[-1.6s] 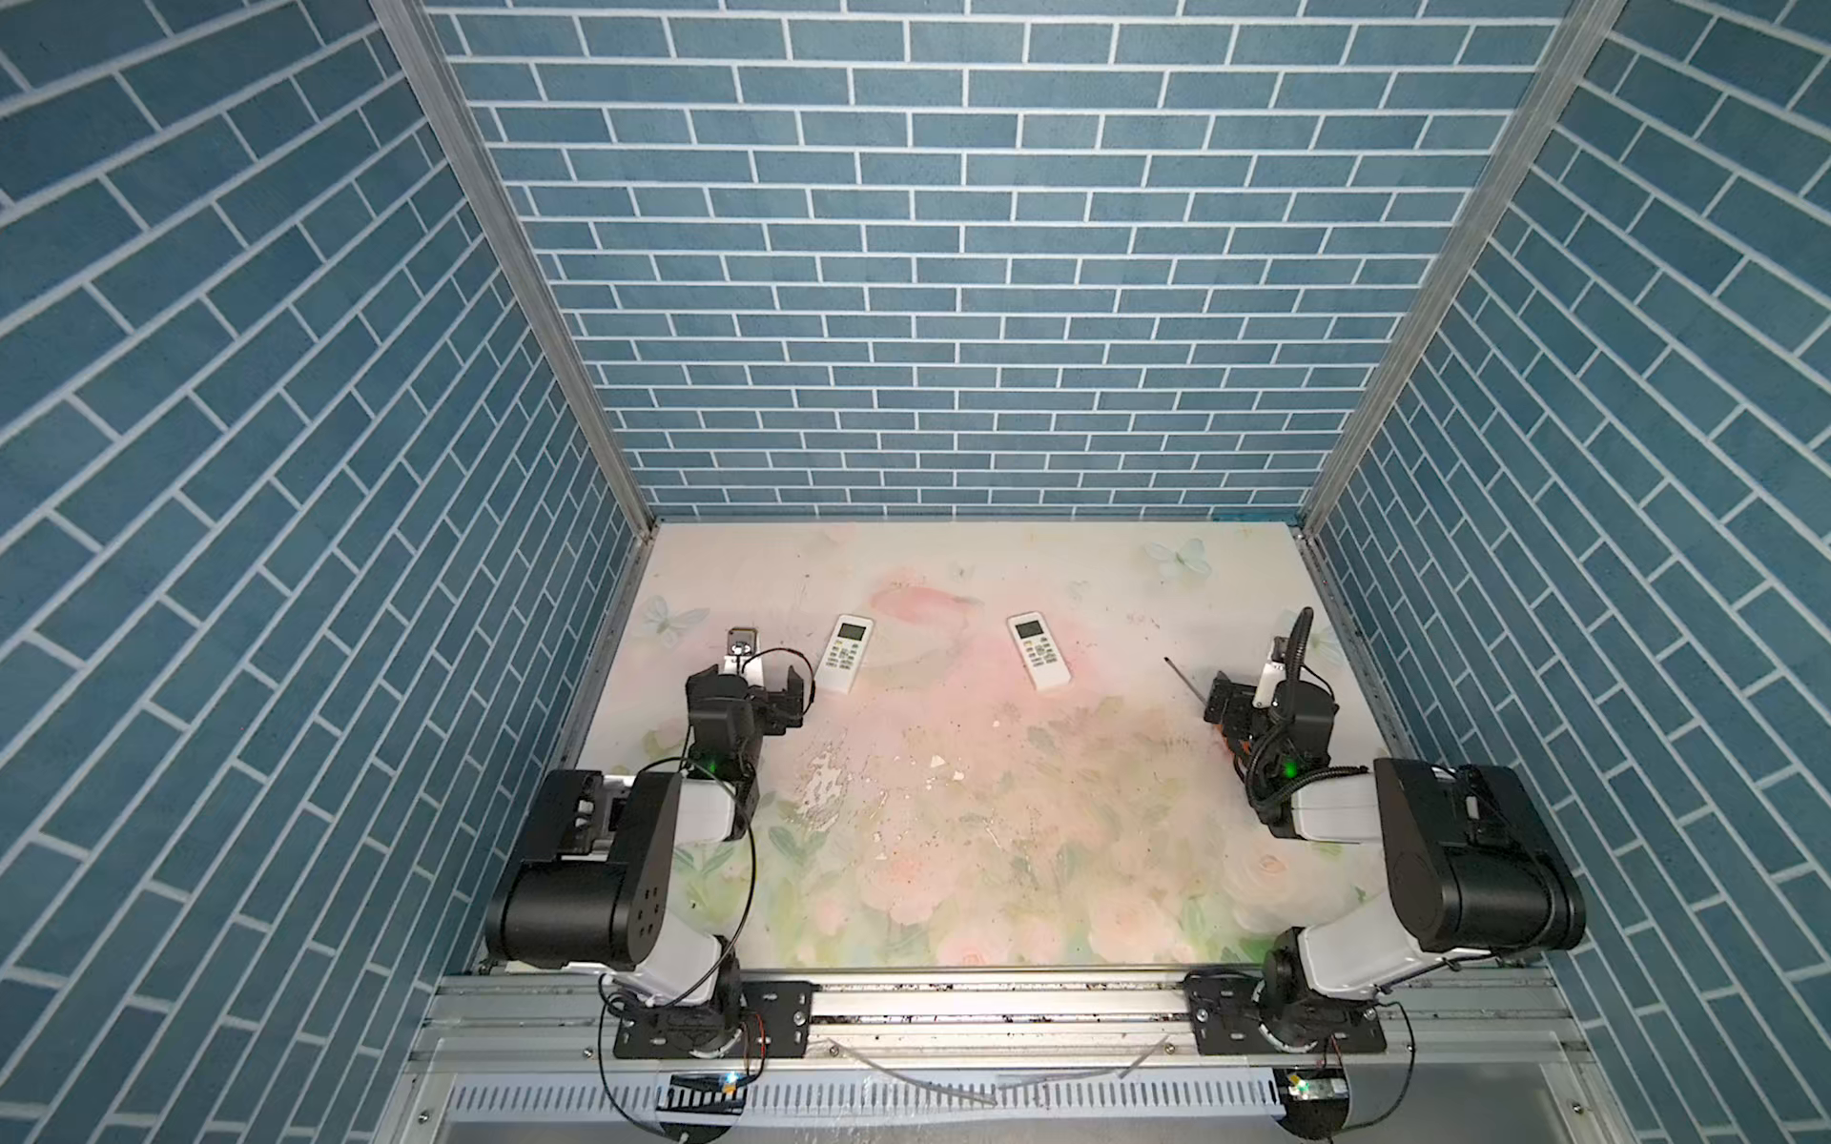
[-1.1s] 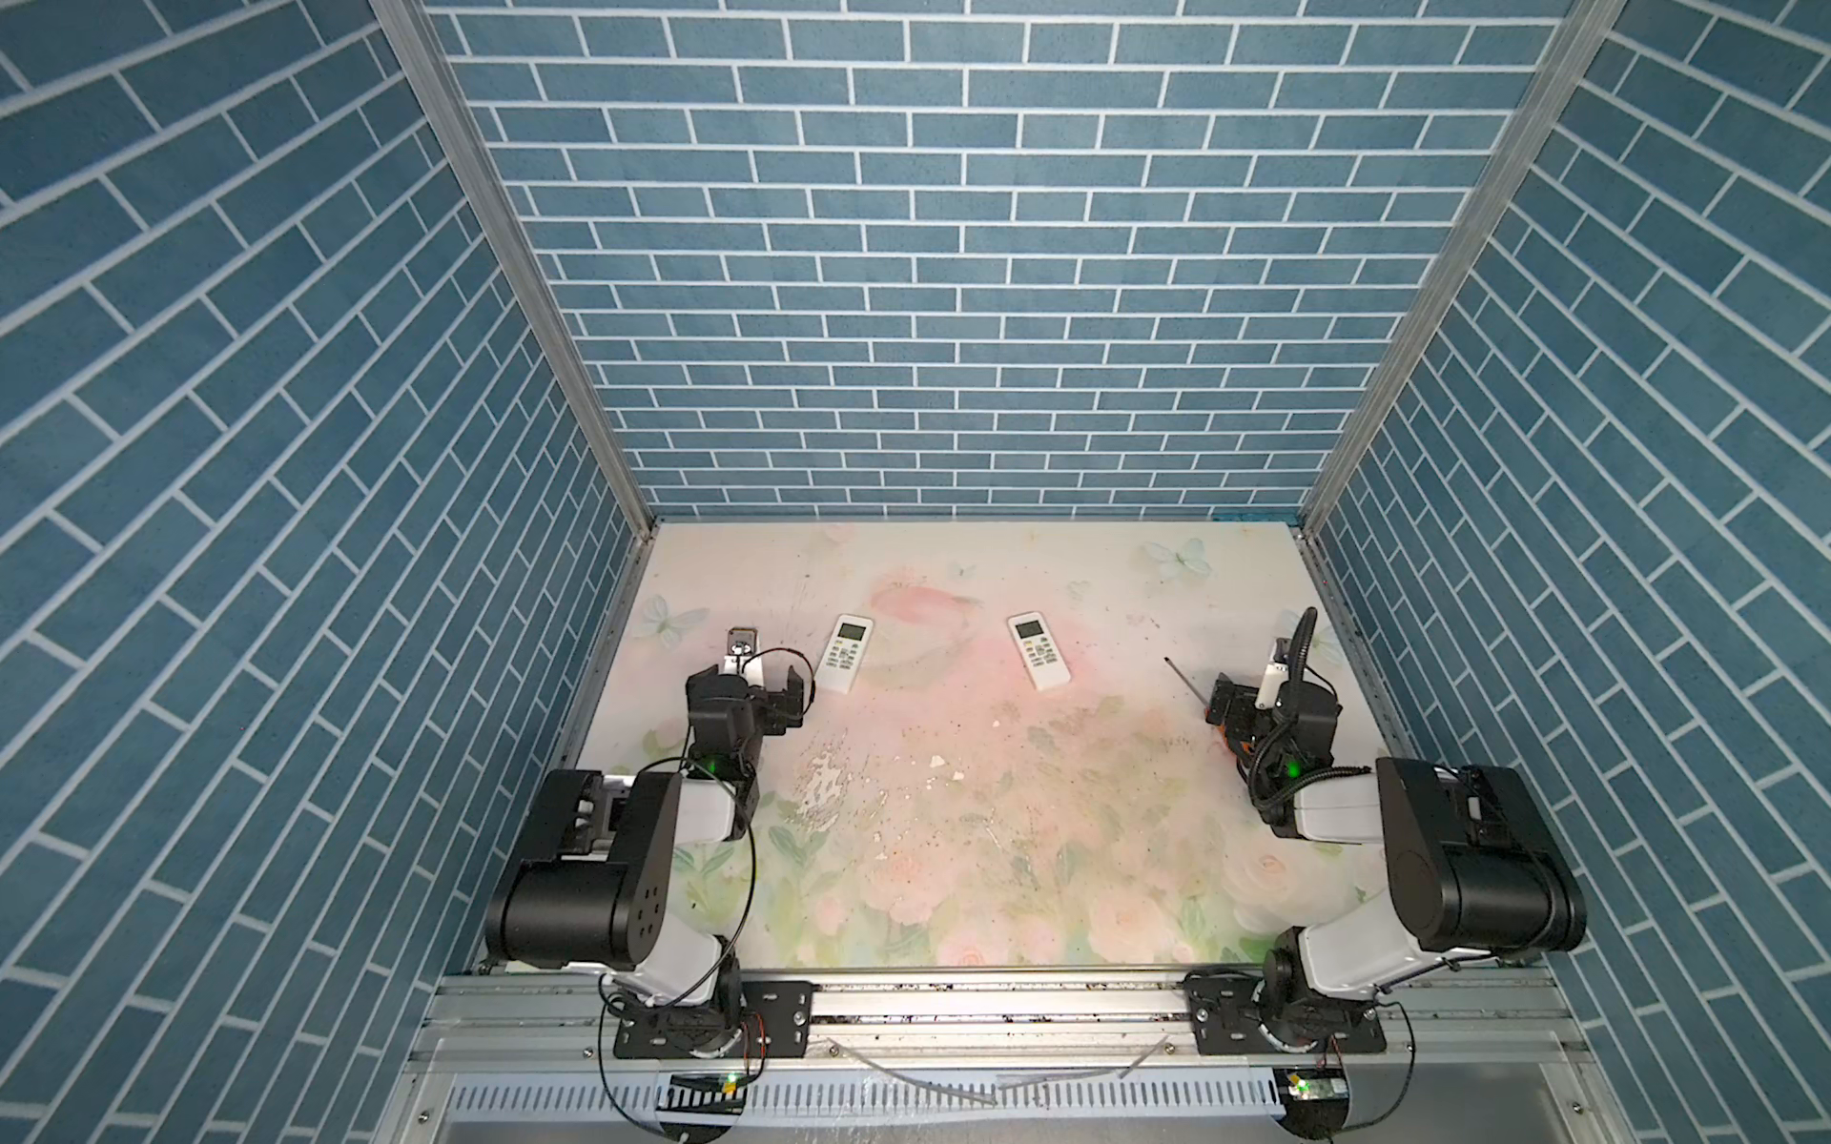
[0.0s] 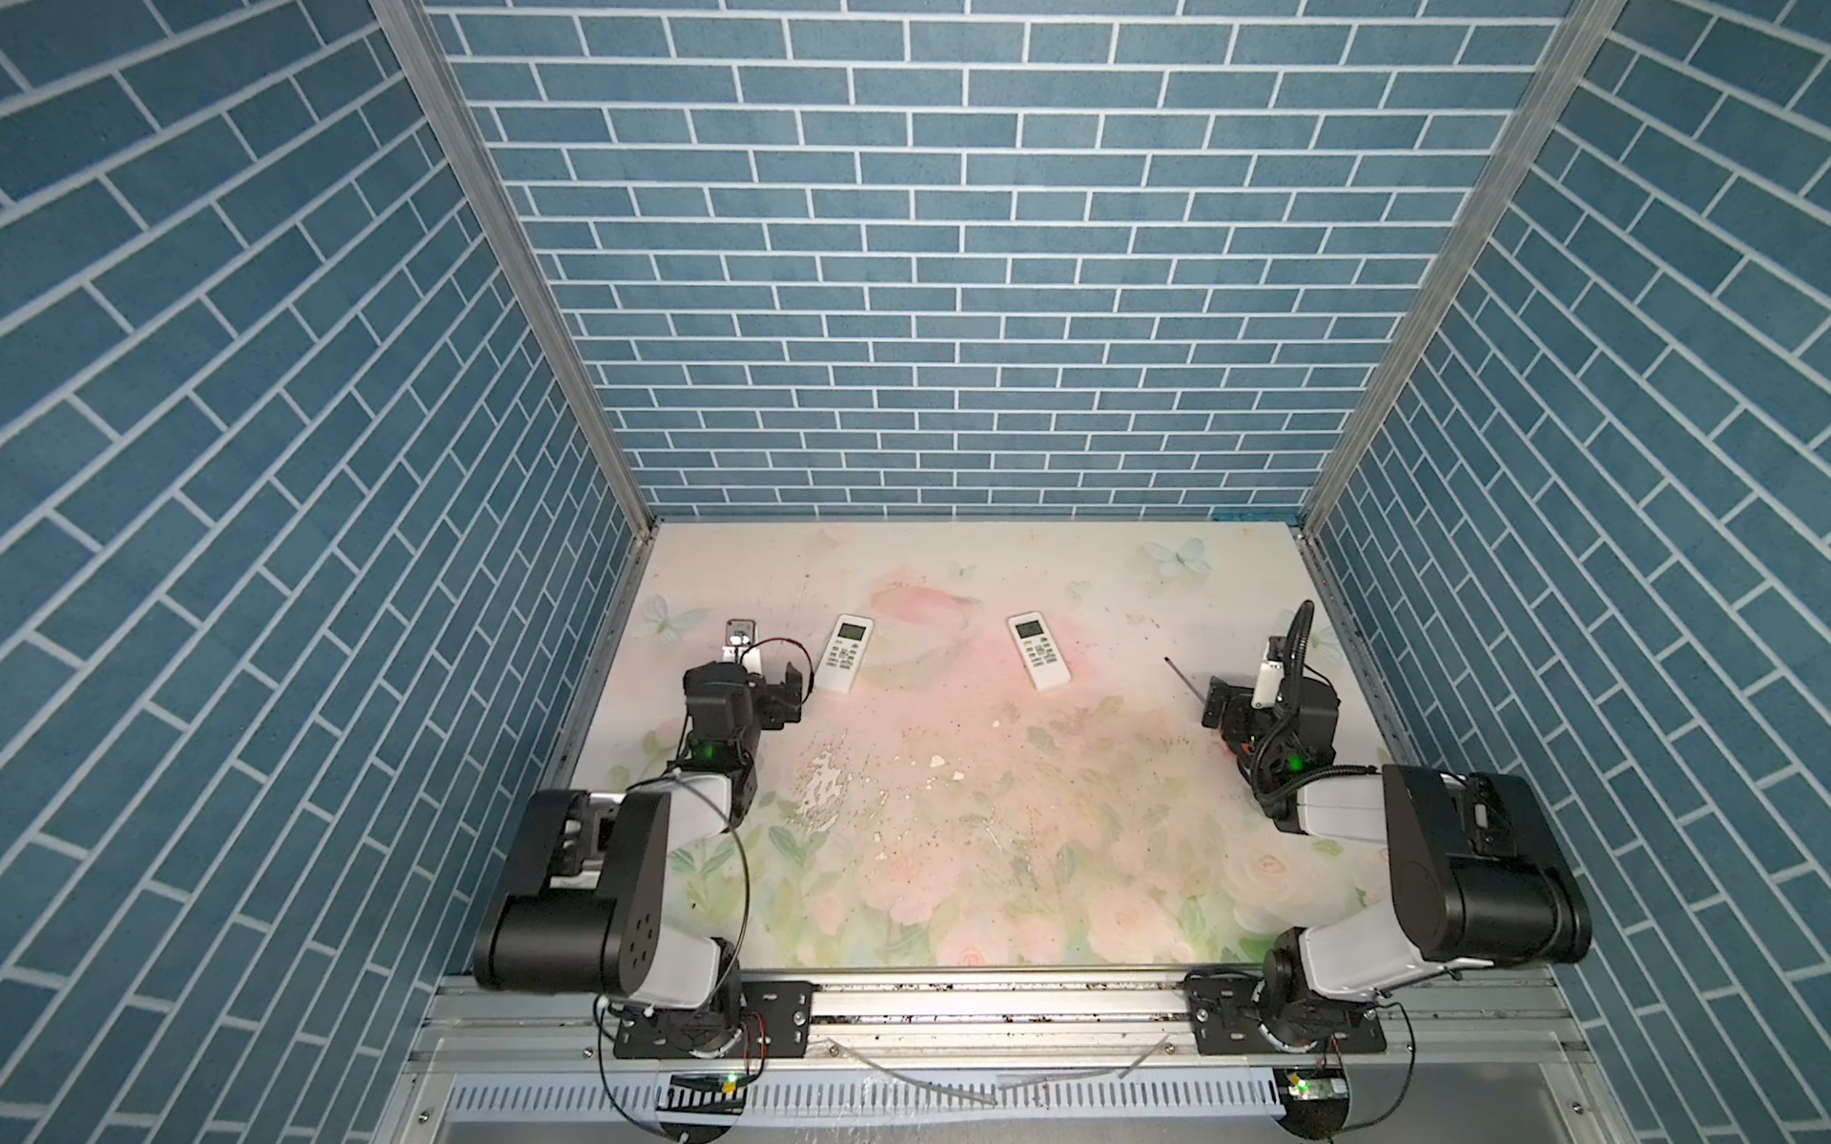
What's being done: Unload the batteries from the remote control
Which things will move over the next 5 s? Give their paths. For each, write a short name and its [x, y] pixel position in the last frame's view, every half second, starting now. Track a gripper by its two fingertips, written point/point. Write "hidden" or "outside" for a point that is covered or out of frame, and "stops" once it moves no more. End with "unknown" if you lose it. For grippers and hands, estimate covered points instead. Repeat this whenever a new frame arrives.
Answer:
robot's left gripper: [718, 665]/[787, 666] [688, 648]/[758, 622] [711, 691]/[778, 664] [721, 700]/[787, 674] [728, 707]/[792, 679] [731, 706]/[795, 678] [762, 710]/[824, 684] [840, 682]/[898, 664] [931, 668]/[977, 648] [963, 646]/[998, 629] [981, 644]/[1003, 632]
robot's right gripper: [1215, 680]/[1283, 689] [1202, 610]/[1271, 633] [1061, 603]/[1119, 601] [1016, 642]/[1068, 631] [1006, 660]/[1057, 648] [1008, 673]/[1060, 656] [1013, 683]/[1052, 669] [1027, 696]/[1056, 685] [1016, 682]/[1046, 669] [1010, 696]/[1040, 681] [1006, 696]/[1036, 680]

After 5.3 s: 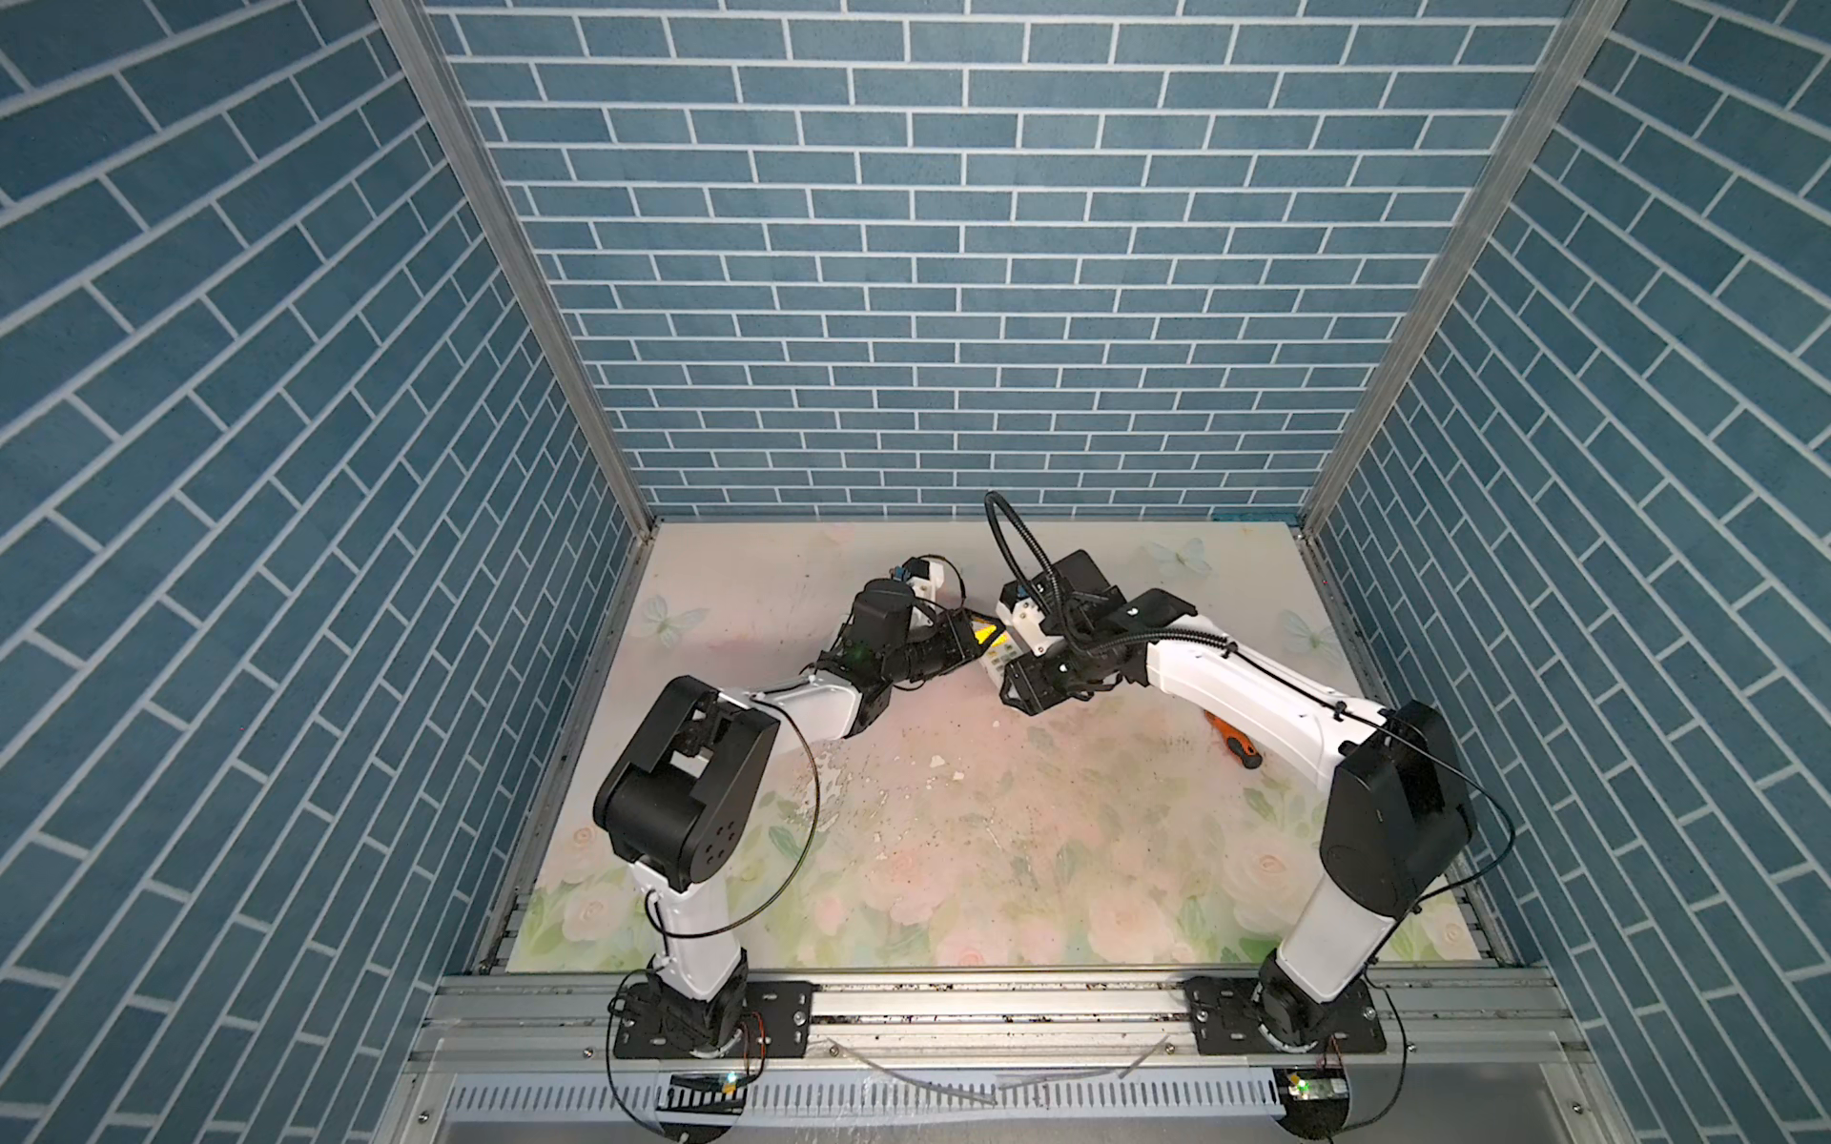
white remote control: [1007, 658] [1001, 649] [1001, 643] [990, 624] [984, 601] [977, 587] [981, 589] [977, 589] [976, 594] [994, 616] [1002, 642]
robot's left gripper: [987, 634]/[1003, 625] [997, 616]/[1003, 613] [997, 613]/[1002, 610] [993, 608]/[998, 604] [960, 566]/[963, 561] [955, 552]/[958, 547] [964, 554]/[966, 549] [956, 549]/[957, 545] [956, 572]/[961, 562] [928, 576]/[939, 562] [920, 589]/[944, 564]
robot's right gripper: [1004, 697]/[1034, 682] [1002, 692]/[1032, 677] [1002, 689]/[1032, 674] [1001, 649]/[1053, 627] [1032, 627]/[1062, 634] [999, 600]/[1014, 611] [980, 588]/[990, 596] [978, 582]/[983, 587] [973, 591]/[977, 595] [985, 602]/[991, 603] [1013, 643]/[1022, 639]

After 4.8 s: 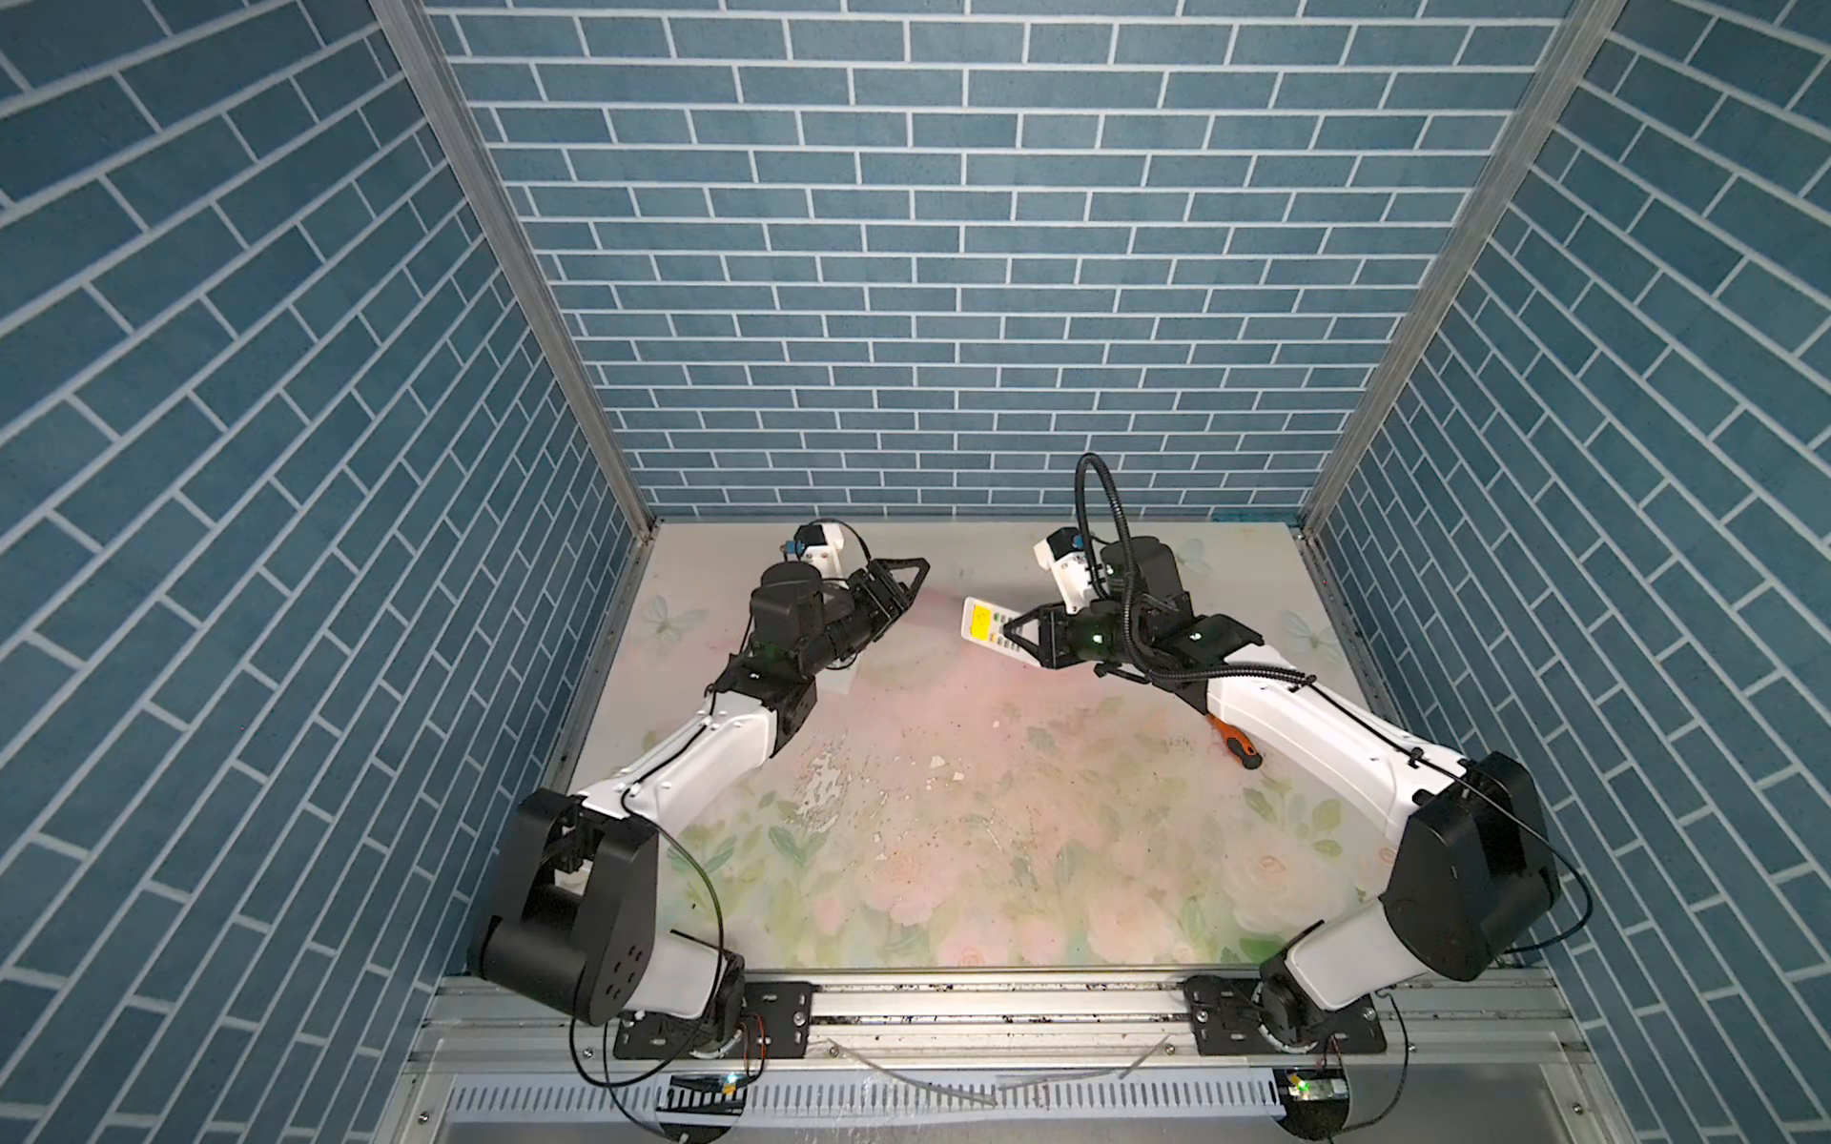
white remote control: [1004, 629] [998, 662] [990, 674] [974, 668] [959, 669] [947, 672] [938, 668] [933, 661] hidden [979, 610] [981, 599]
robot's left gripper: [908, 585]/[926, 564] [941, 640]/[963, 605] [948, 653]/[970, 612] [958, 674]/[980, 639] [969, 671]/[986, 644] [971, 670]/[981, 652] [975, 661]/[983, 645] [977, 647]/[983, 634] [982, 616]/[986, 606] [987, 605]/[991, 595] [987, 571]/[989, 563]
robot's right gripper: [1005, 629]/[1013, 627] [1008, 659]/[1016, 651] [998, 679]/[1005, 668] [988, 678]/[994, 667] [976, 672]/[981, 660] [971, 674]/[976, 662] [972, 668]/[976, 656] [970, 658]/[975, 647] [954, 646]/[962, 621] [926, 660]/[939, 613] [941, 691]/[967, 639]

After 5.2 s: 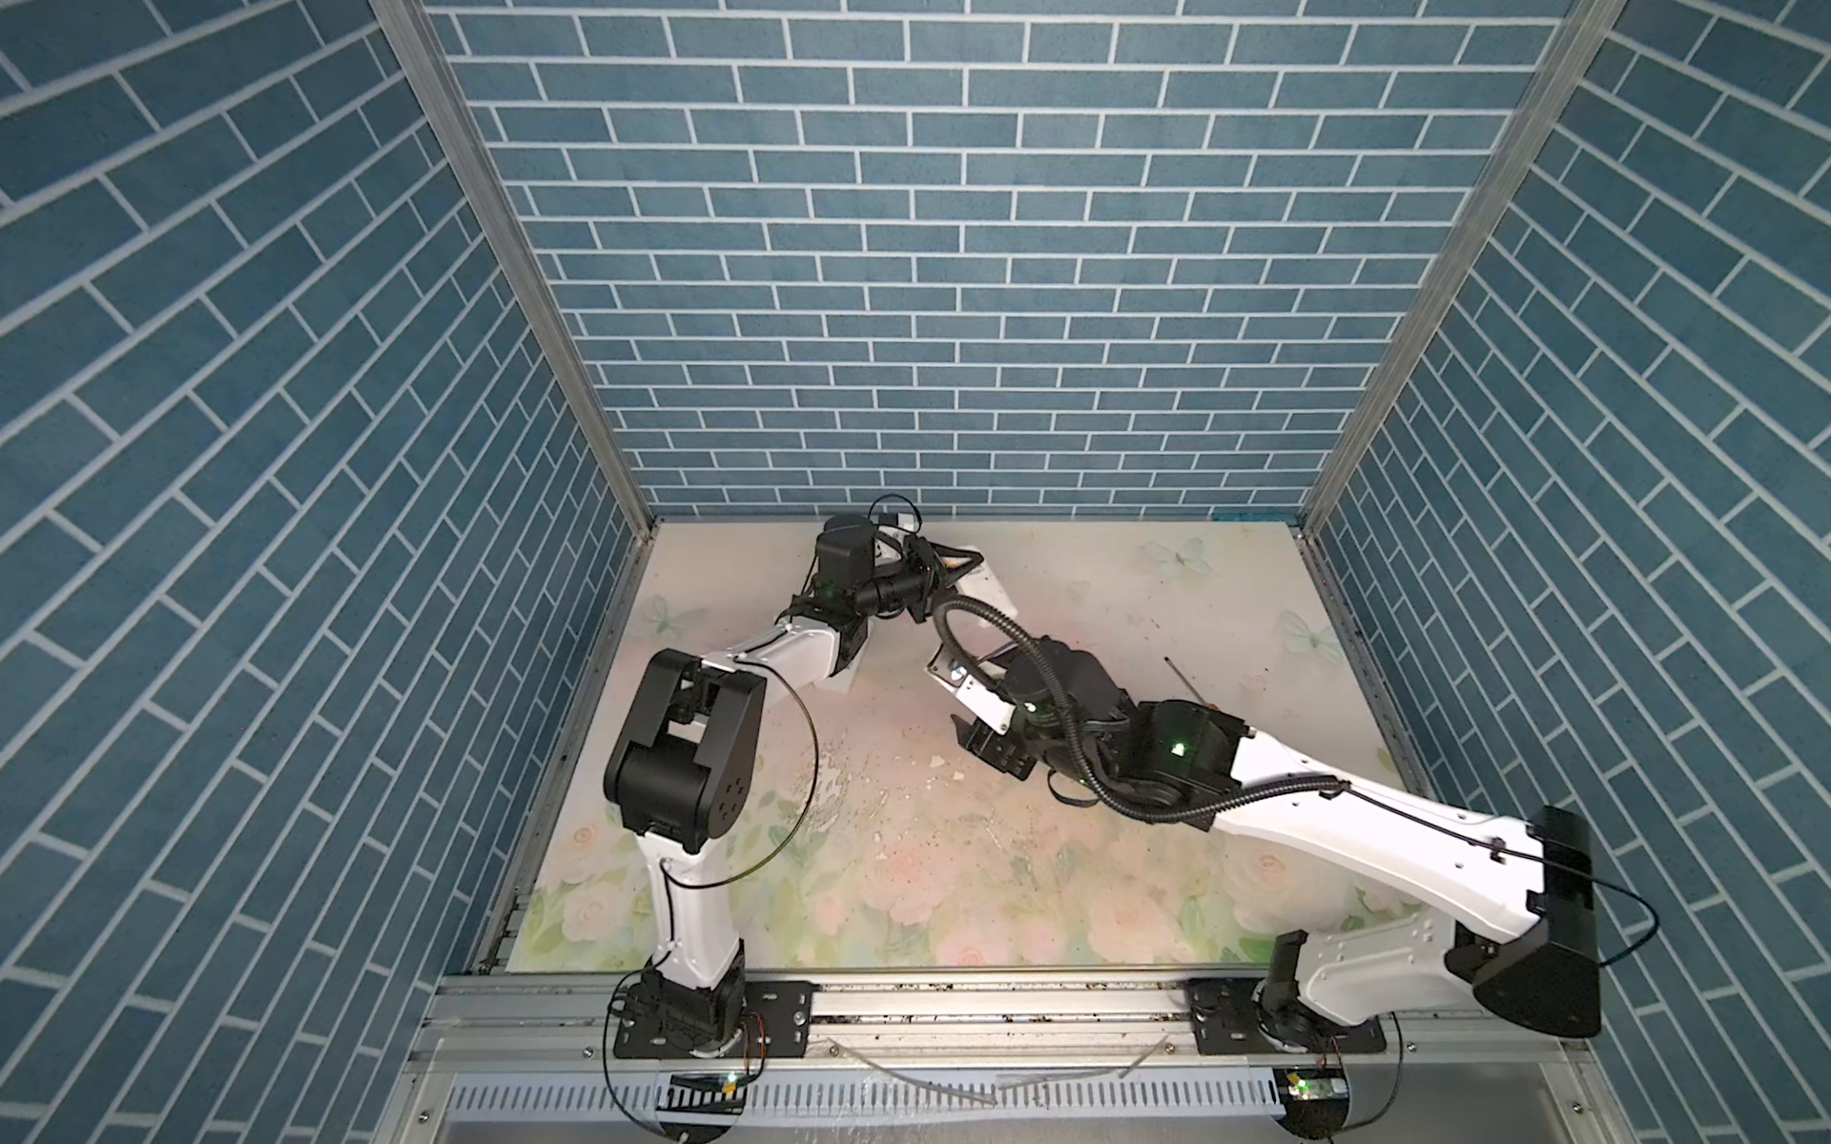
robot's right gripper: [958, 712]/[989, 663] [1018, 645]/[1059, 633] [999, 621]/[1029, 634] [986, 617]/[1013, 633] [981, 623]/[1006, 639] [980, 621]/[1000, 634] stops

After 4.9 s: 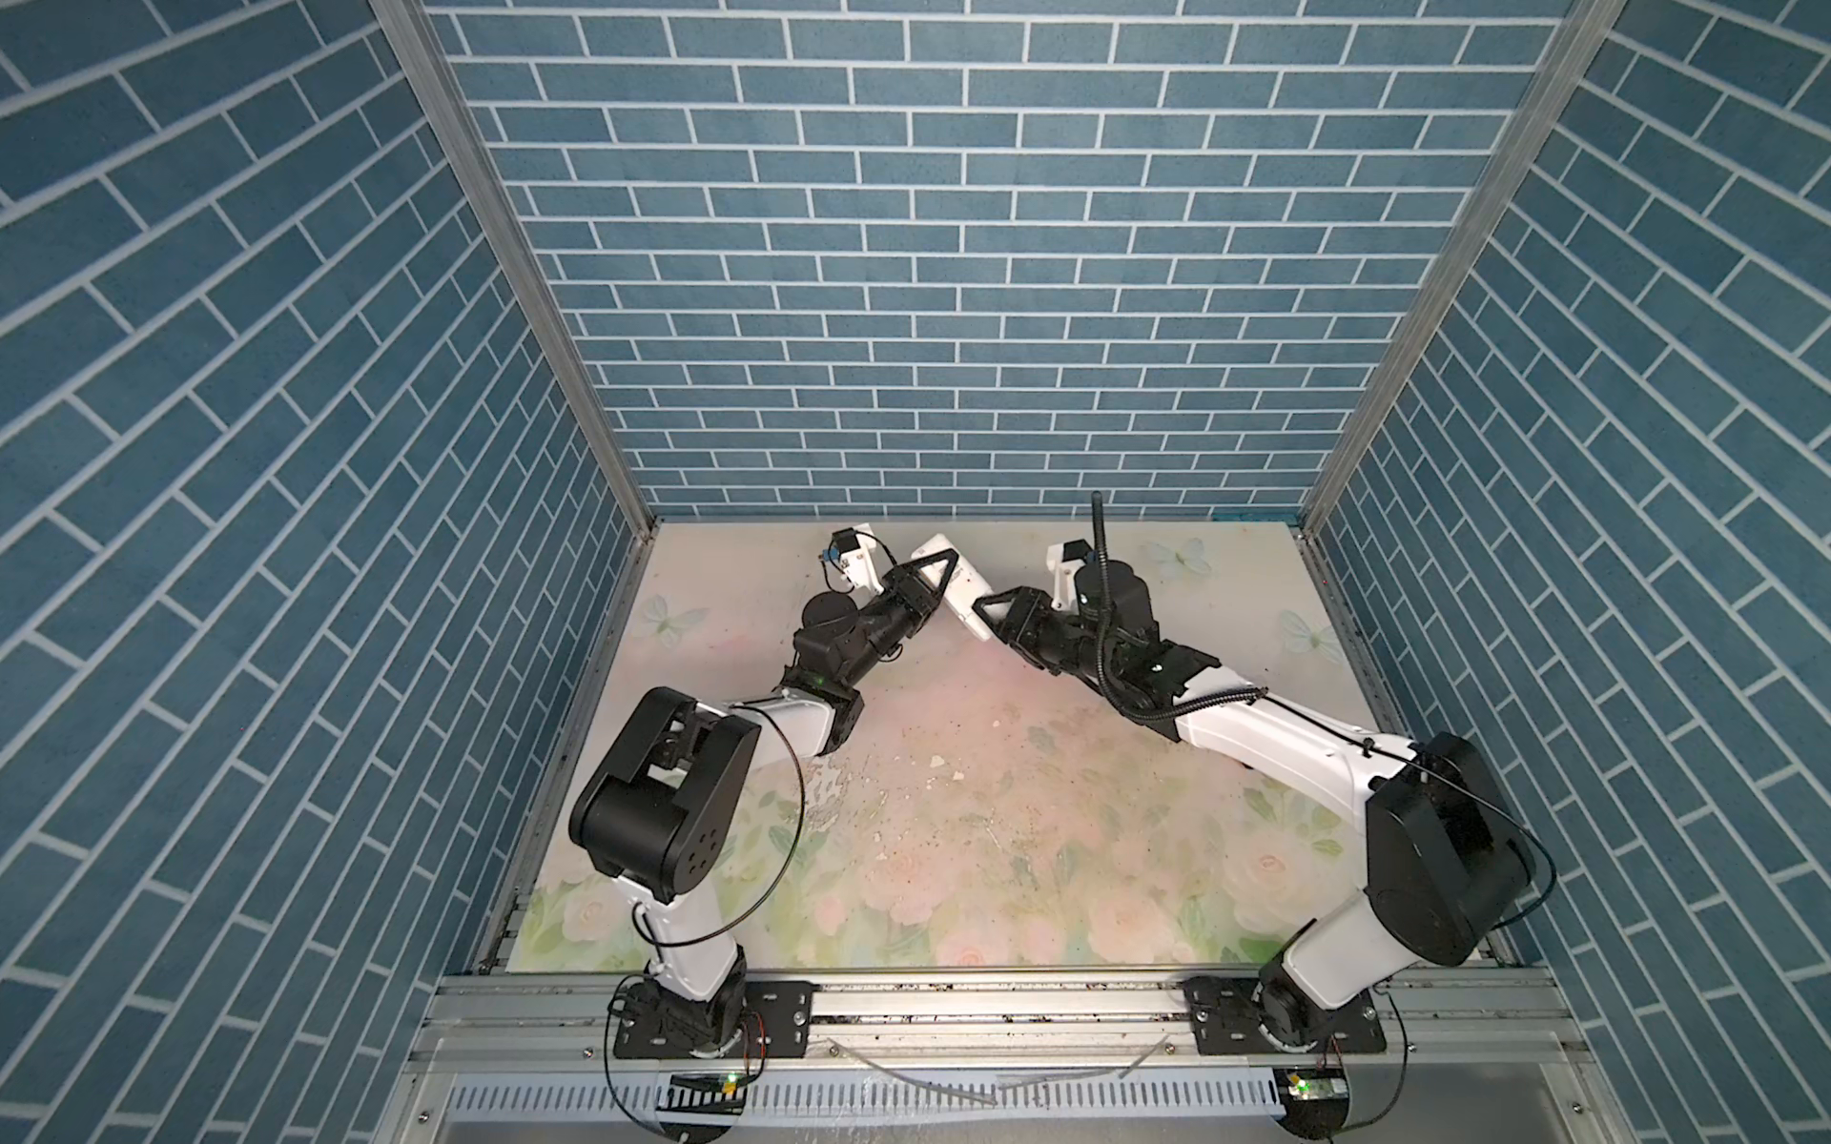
white remote control: [956, 586] [954, 586] [951, 586] [934, 586] [935, 664] [928, 725] [924, 757] [924, 765] [920, 772] stops
small white battery cover: [981, 621] [981, 622] [981, 623] [995, 621] hidden hidden hidden [1084, 666] stops
robot's left gripper: [952, 557]/[954, 553] [947, 559]/[950, 555] [947, 560]/[949, 556] [931, 561]/[933, 557] [927, 638]/[930, 633] [922, 716]/[927, 711] [905, 742]/[911, 736] [908, 746]/[913, 740] [891, 767]/[904, 754] [873, 779]/[893, 760] [853, 797]/[875, 778]
robot's right gripper: [975, 605]/[993, 620] [985, 616]/[996, 625] [975, 608]/[983, 616] [985, 608]/[988, 610] [1083, 648]/[1087, 650] [1087, 654]/[1091, 655] [1077, 658]/[1090, 659] [1070, 652]/[1091, 654] [1076, 627]/[1098, 629] stops

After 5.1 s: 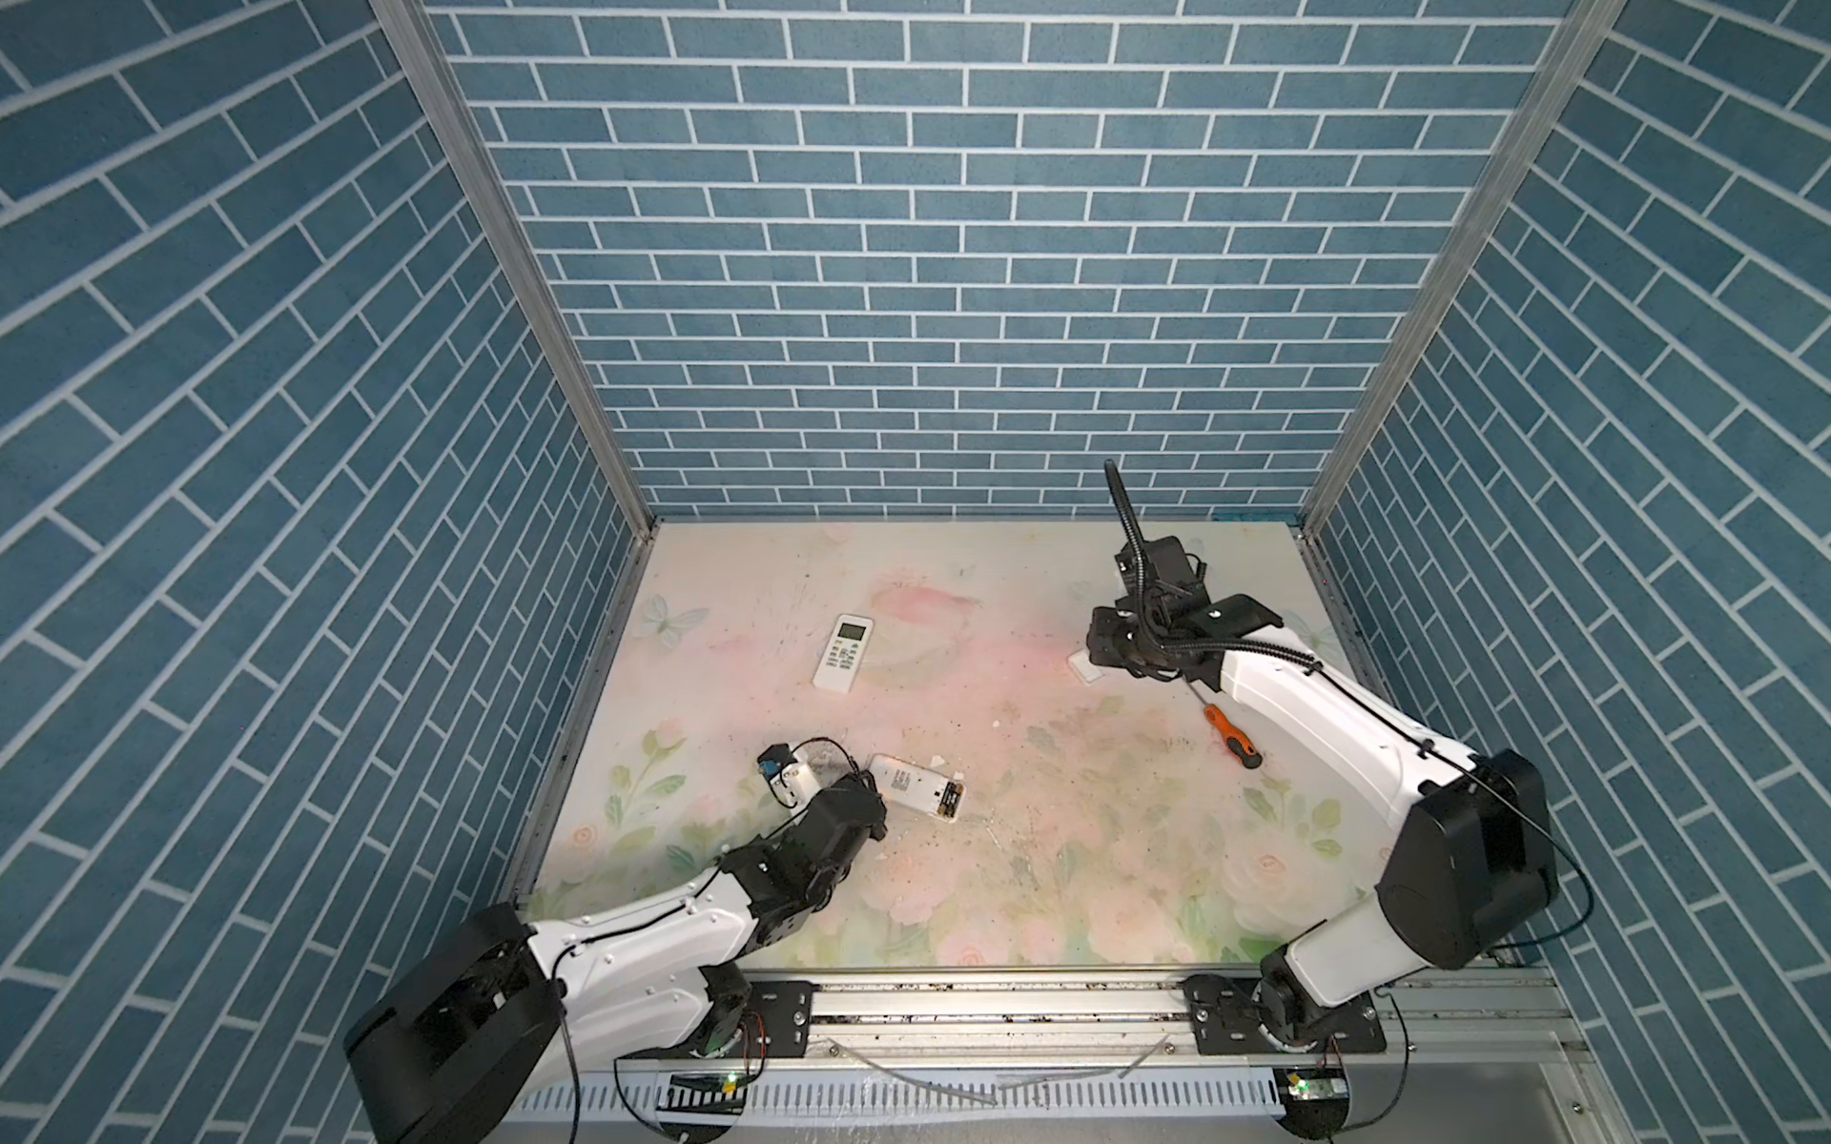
orange-handled screwdriver: [1216, 715] [1216, 715] [1216, 715] hidden [1216, 715] [1216, 715] [1216, 715] [1218, 713] [1205, 708] [1144, 688] [1077, 670]
robot's left gripper: [845, 795]/[869, 776] [851, 731]/[875, 719] [898, 707]/[910, 703] [897, 734]/[908, 732] [898, 756]/[908, 754] [880, 789]/[892, 785] [879, 763]/[893, 759] [887, 743]/[901, 740] [907, 726]/[923, 722] [965, 681]/[987, 674] [1040, 658]/[1059, 652]
robot's right gripper: [1088, 639]/[1113, 641] [1155, 704]/[1179, 708] [1140, 741]/[1148, 741] [1160, 735]/[1171, 736] [1181, 716]/[1200, 718] [1198, 714]/[1245, 722] [1216, 733]/[1265, 745] [1209, 735]/[1237, 742] [1203, 742]/[1220, 746] [1134, 712]/[1154, 712] [1072, 708]/[1089, 705]

